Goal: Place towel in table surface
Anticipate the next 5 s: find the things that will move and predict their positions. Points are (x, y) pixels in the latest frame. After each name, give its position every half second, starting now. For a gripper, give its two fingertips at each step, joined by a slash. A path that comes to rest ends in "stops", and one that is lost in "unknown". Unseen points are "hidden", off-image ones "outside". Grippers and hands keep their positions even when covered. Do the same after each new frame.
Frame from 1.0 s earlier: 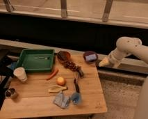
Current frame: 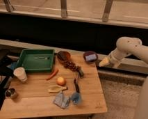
robot's right gripper: (102, 65)/(116, 65) (102, 65)/(116, 65) (102, 65)/(116, 65) (96, 68)/(110, 66) (82, 74)/(94, 68) (75, 81)/(86, 73) (73, 82)/(85, 73) (63, 91)/(74, 80) (58, 97)/(67, 84) (58, 97)/(67, 84) (57, 99)/(66, 88)

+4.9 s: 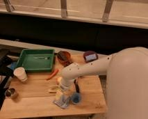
blue-gray towel: (62, 100) (62, 100) (62, 100) (62, 100) (62, 100) (62, 100) (62, 101) (61, 100) (60, 96) (52, 87) (44, 83)
robot's right gripper: (57, 99)/(66, 87) (57, 100)/(66, 89) (58, 100)/(67, 89) (57, 100)/(68, 87) (56, 101)/(66, 88) (55, 102)/(64, 89) (55, 101)/(62, 92) (57, 98)/(59, 95) (58, 92)/(58, 91) (52, 82)/(53, 82) (41, 78)/(41, 77)

